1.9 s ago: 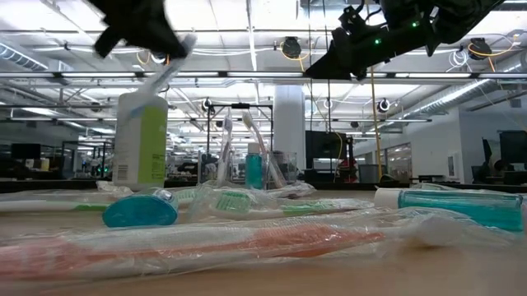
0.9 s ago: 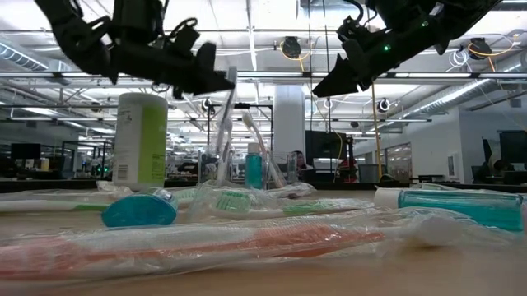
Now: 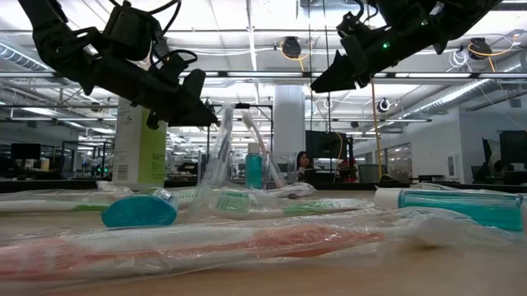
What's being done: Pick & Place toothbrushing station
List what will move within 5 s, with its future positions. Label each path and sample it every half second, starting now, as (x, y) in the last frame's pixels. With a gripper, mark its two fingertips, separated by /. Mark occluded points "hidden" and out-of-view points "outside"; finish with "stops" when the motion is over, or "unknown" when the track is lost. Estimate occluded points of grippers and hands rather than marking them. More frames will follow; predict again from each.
wrapped purple toothbrush: (282, 192) (282, 192) (282, 192) (282, 192) (284, 192) (291, 192) (301, 192) (301, 192) (301, 193) (297, 181) (297, 148)
robot's left gripper: (211, 122)/(217, 119) (214, 122)/(220, 119) (222, 122)/(224, 122) (220, 127)/(222, 126) (219, 128)/(222, 126) stops
robot's right gripper: (312, 87)/(315, 90) (301, 84)/(302, 87) (274, 114)/(267, 115) (279, 166)/(281, 164) (297, 180)/(303, 177) (309, 191)/(315, 190) (312, 158)/(314, 157) (327, 183)/(319, 178) (333, 203)/(325, 195) (329, 192)/(328, 191) (309, 95)/(308, 95)

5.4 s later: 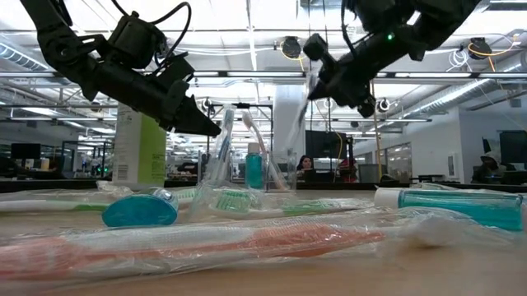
wrapped purple toothbrush: (298, 118) (290, 136) (285, 145) (283, 149) (281, 153) stops
robot's left gripper: (218, 132)/(220, 130) (218, 132)/(220, 130) (218, 132)/(220, 131) (217, 133)/(220, 131) (217, 133)/(220, 131) (218, 132)/(221, 129) (218, 130)/(222, 128) (219, 130)/(222, 127) (234, 106)/(233, 99) (175, 136)/(180, 126) (100, 161)/(118, 159)
robot's right gripper: (309, 97)/(309, 97) (296, 118)/(296, 118) (294, 122)/(293, 120) (296, 125)/(291, 116) (292, 126)/(293, 120) (291, 127)/(294, 124) (281, 120)/(281, 119) (280, 119)/(280, 119) (280, 119)/(280, 119) (277, 112)/(277, 111) (275, 107)/(275, 106)

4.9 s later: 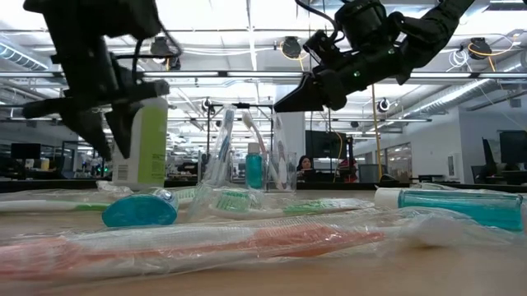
wrapped orange toothbrush: (115, 191) (115, 191) (113, 191) (110, 192) (157, 113) (198, 73) (231, 92) (220, 120) (203, 135) (209, 141) (214, 146)
robot's left gripper: (110, 160)/(126, 158) (100, 176)/(118, 174) (94, 194)/(111, 195) (120, 193)/(123, 193) (158, 116)/(161, 116) (231, 30)/(233, 28) (243, 80)/(246, 80) (223, 97)/(226, 97) (208, 111)/(210, 111) (215, 112)/(217, 112) (223, 124)/(226, 123)
robot's right gripper: (275, 108)/(275, 107) (275, 109)/(275, 108) (275, 108)/(275, 107) (278, 111)/(276, 110) (286, 125)/(284, 124) (287, 126)/(285, 126) (280, 116)/(279, 115) (280, 114)/(278, 114) (275, 106)/(274, 105) stops

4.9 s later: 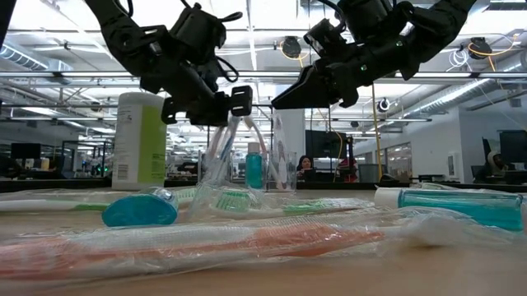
wrapped orange toothbrush: (214, 146) (215, 145) (216, 144) (215, 141) (221, 145) (227, 146) (227, 146) (227, 145) (228, 144) (220, 139) (206, 144)
robot's left gripper: (224, 123)/(227, 122) (225, 124)/(229, 124) (228, 121)/(231, 121) (224, 115)/(228, 115) (231, 127)/(241, 129) (225, 98)/(236, 99) (253, 85)/(260, 82) (254, 109)/(262, 107) (257, 104)/(257, 104) (234, 96)/(235, 96) (212, 105)/(214, 105)

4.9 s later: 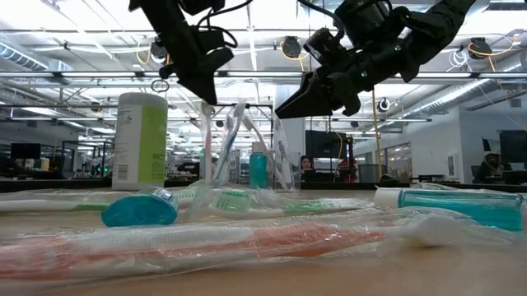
wrapped green toothbrush: (449, 191) (449, 191) (449, 191) (449, 191) (454, 192) (460, 192) (389, 133) (319, 71) (289, 119) (288, 147) (287, 150)
robot's left gripper: (211, 106)/(213, 106) (207, 106)/(213, 106) (196, 70)/(203, 67) (196, 74)/(202, 72) (196, 74)/(202, 72) (198, 72)/(204, 71) (199, 71)/(205, 70) (200, 71)/(206, 70) (203, 67)/(210, 66) (204, 66)/(209, 64) (196, 60)/(199, 53)
robot's right gripper: (279, 114)/(277, 112) (278, 112)/(276, 111) (278, 112)/(278, 113) (382, 154)/(384, 158) (442, 176)/(449, 178) (453, 207)/(456, 208) (360, 129)/(360, 129) (316, 24)/(316, 24) (282, 91)/(282, 91) (285, 123)/(285, 123) (285, 125)/(287, 126)

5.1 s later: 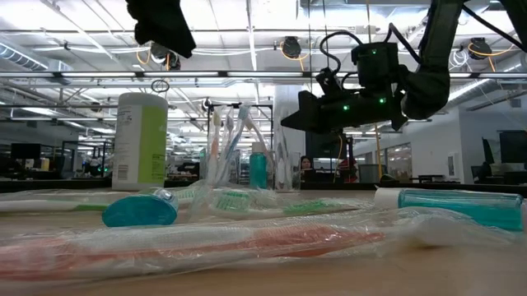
wrapped green toothbrush: (92, 202) (92, 202) (92, 201) (88, 198) (86, 202) (87, 202) (87, 202) (95, 200) (119, 196) (167, 149) (236, 53)
robot's left gripper: (193, 58)/(196, 50) (187, 79)/(188, 65) (195, 179)/(198, 172) (187, 208)/(184, 206) (197, 199)/(197, 199) (188, 132)/(187, 131) (148, 180)/(142, 170) (158, 213)/(145, 208) (179, 208)/(176, 210) (214, 140)/(214, 141) (250, 29)/(250, 29)
robot's right gripper: (282, 124)/(286, 125) (278, 114)/(283, 115) (277, 116)/(283, 120) (274, 115)/(280, 118) (275, 117)/(280, 121) (275, 120)/(280, 123) (275, 121)/(280, 124) (275, 121)/(280, 124) (275, 121)/(280, 124) (279, 110)/(282, 112) (297, 86)/(300, 88)

